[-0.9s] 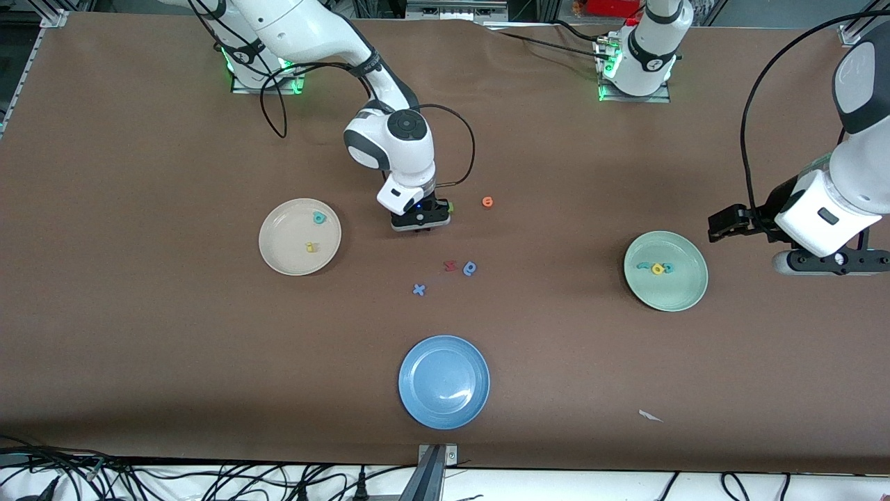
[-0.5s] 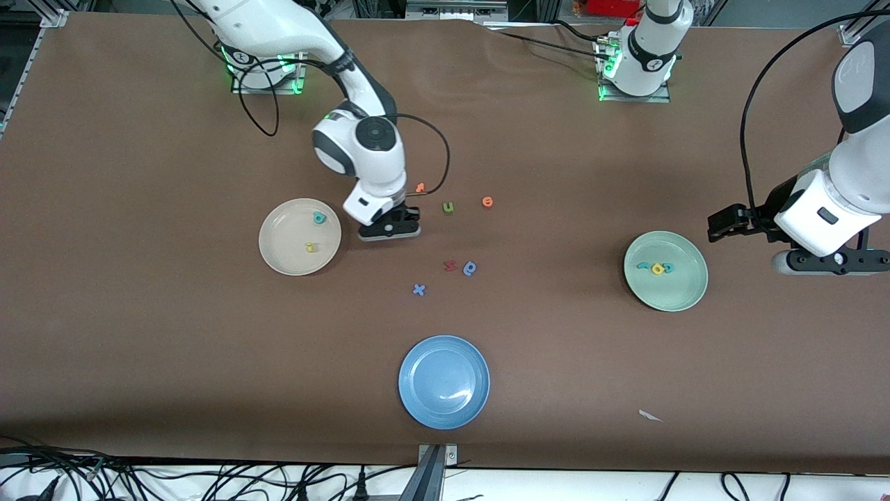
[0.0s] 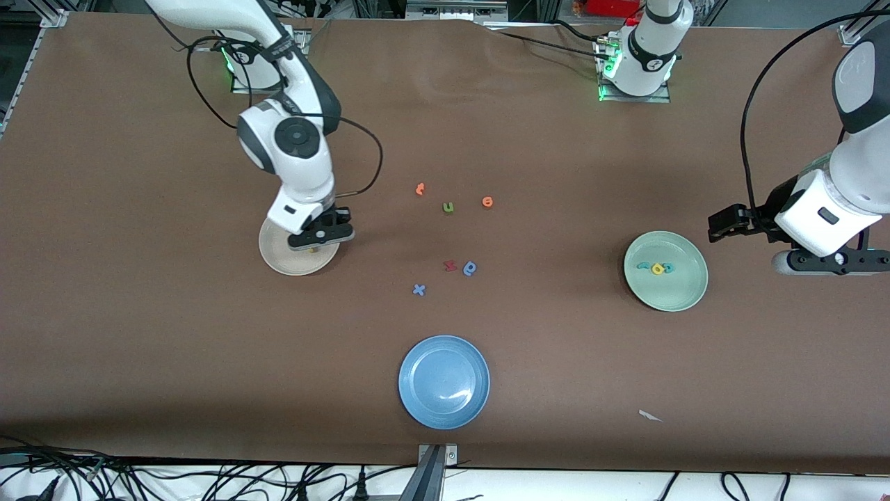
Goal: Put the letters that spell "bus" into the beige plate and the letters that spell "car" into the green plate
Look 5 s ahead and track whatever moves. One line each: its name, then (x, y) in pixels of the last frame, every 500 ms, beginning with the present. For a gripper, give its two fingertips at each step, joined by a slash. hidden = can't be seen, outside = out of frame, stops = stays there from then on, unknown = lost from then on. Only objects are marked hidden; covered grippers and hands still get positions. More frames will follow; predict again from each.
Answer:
robot's right gripper: (318, 240)/(329, 238) (294, 241)/(305, 238) (285, 240)/(321, 232) (276, 237)/(316, 232) (243, 213)/(289, 212) (184, 185)/(236, 182) (90, 173)/(144, 170) (83, 172)/(137, 169) (74, 172)/(131, 169) (78, 175)/(134, 174) (85, 178)/(140, 176)

